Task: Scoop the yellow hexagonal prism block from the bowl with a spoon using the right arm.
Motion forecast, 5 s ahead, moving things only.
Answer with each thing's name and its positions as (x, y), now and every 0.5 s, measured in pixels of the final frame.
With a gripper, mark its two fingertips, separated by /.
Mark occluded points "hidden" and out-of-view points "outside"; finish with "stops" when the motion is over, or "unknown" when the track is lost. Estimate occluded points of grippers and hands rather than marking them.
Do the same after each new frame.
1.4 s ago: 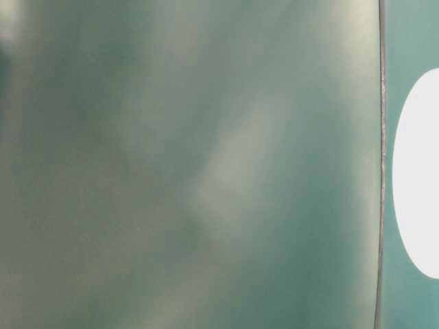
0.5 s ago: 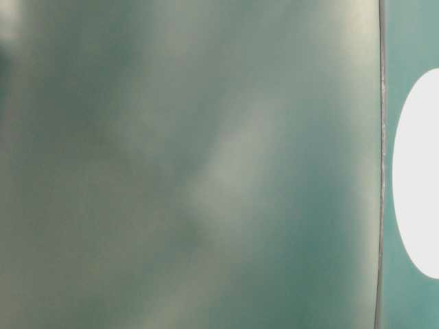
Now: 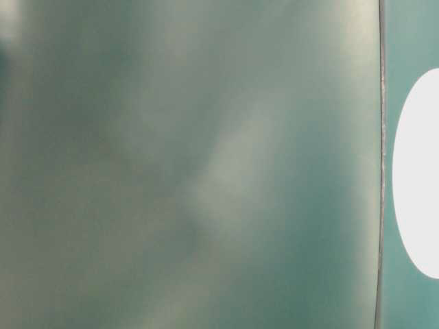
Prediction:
robot's right gripper: outside outside outside outside outside outside outside outside outside outside outside/(367, 5)

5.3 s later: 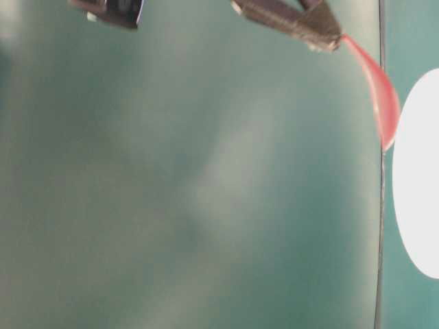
red plastic spoon: (369, 69) (381, 86) (393, 100) (402, 104) (424, 102) (430, 120) (427, 151) (406, 175) (389, 184) stops
yellow hexagonal prism block: hidden hidden hidden hidden hidden hidden hidden (414, 243) (406, 245) (402, 244) (403, 240)
robot's right gripper: (326, 35)/(326, 48) (322, 67)/(324, 76) (349, 96)/(346, 101) (368, 97)/(363, 102) (401, 94)/(391, 99) (414, 122)/(403, 124) (400, 159)/(389, 157) (377, 177)/(366, 174) (347, 179)/(338, 176) (345, 174)/(337, 170) (352, 173)/(342, 169)

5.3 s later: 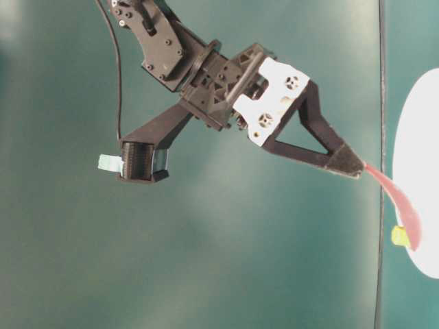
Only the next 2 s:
red plastic spoon: (390, 188) (338, 191) (255, 182) (206, 116) (185, 96)
yellow hexagonal prism block: (403, 236) (348, 243) (261, 227) (205, 158) hidden
robot's right gripper: (351, 177)/(341, 173) (310, 177)/(304, 174) (226, 161)/(226, 160) (177, 84)/(183, 92) (154, 60)/(162, 71)

